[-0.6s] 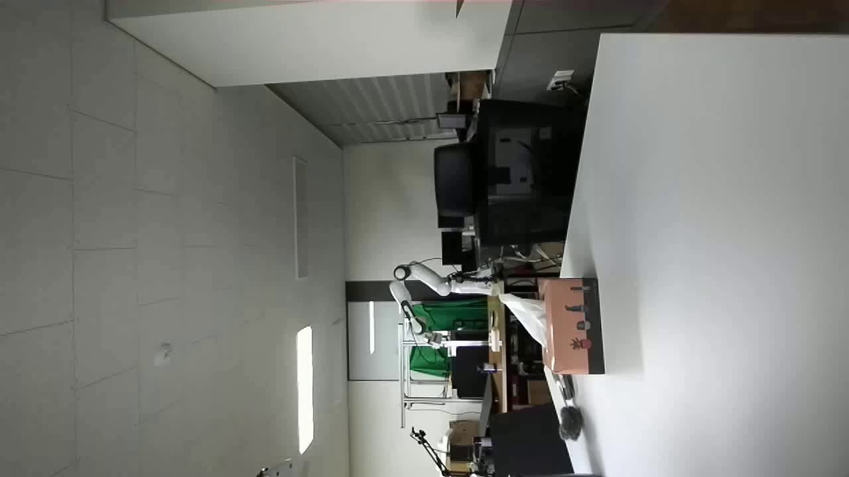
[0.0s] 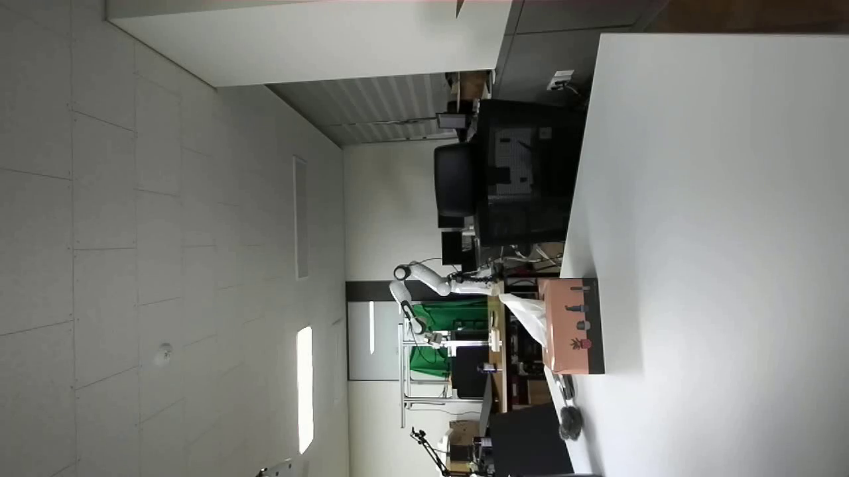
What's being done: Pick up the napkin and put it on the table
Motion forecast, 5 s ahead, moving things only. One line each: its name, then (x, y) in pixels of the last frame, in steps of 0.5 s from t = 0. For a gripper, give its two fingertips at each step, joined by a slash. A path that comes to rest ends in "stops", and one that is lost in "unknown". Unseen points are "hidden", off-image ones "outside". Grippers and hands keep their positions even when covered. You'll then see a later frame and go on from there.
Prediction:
black robot gripper: outside outside (428, 429)/(430, 441) (447, 400)/(448, 411) (466, 371)/(467, 380) (473, 360)/(473, 371) (478, 343)/(477, 358) (485, 316)/(483, 335) (493, 288)/(488, 312) (498, 277)/(492, 305) (501, 277)/(495, 308)

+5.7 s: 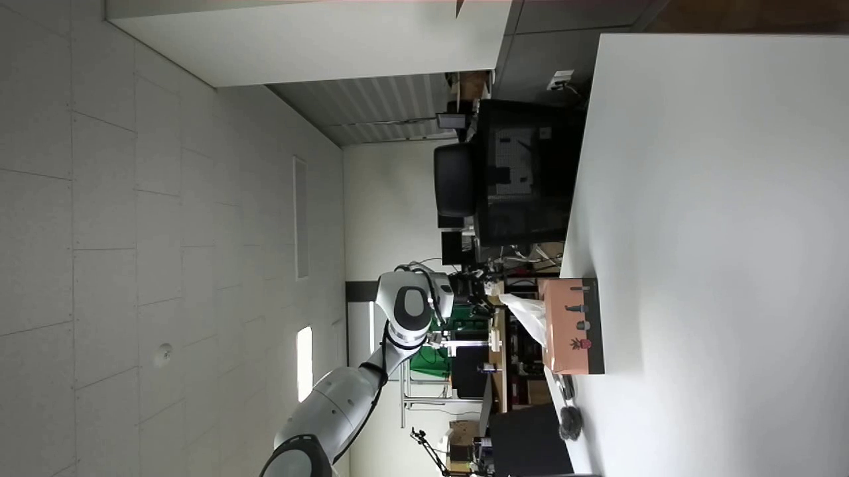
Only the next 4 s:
white napkin: (528, 315) (530, 317) (531, 318) (527, 317) (505, 305) (485, 268) (545, 237) (601, 229) (618, 235)
black robot gripper: (505, 277)/(499, 311) (514, 289)/(508, 317) (521, 301)/(517, 316) (508, 302)/(506, 307) (476, 291)/(475, 297) (454, 258)/(453, 263) (499, 228)/(498, 234) (548, 231)/(545, 242) (565, 235)/(558, 260)

